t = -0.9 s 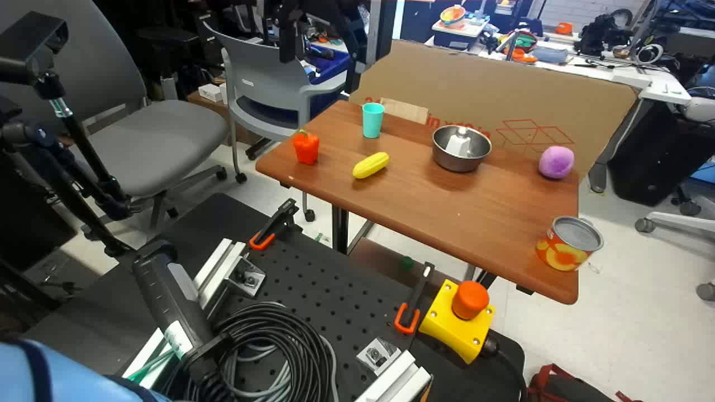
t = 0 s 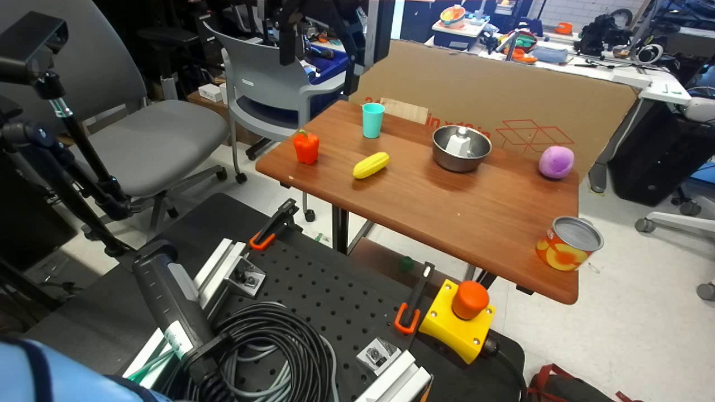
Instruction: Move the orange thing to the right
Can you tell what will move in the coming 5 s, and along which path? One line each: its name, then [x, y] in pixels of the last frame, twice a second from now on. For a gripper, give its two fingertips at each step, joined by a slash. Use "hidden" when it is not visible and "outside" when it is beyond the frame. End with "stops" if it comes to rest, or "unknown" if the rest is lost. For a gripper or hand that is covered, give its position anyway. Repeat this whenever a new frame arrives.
orange toy bell pepper: [306, 147] [306, 147] [306, 147] [305, 147] [299, 140] [324, 107] [389, 112] [462, 141] [455, 175] [457, 182] [459, 184]
gripper: [349, 92]/[291, 65] [338, 100]/[294, 81] [335, 126]/[297, 115] [323, 149]/[287, 142] [311, 154]/[293, 151] [326, 119]/[308, 115] [430, 118]/[406, 111] [473, 160]/[448, 151] [463, 196]/[442, 187] [466, 199]/[442, 189] [467, 178]/[418, 164]

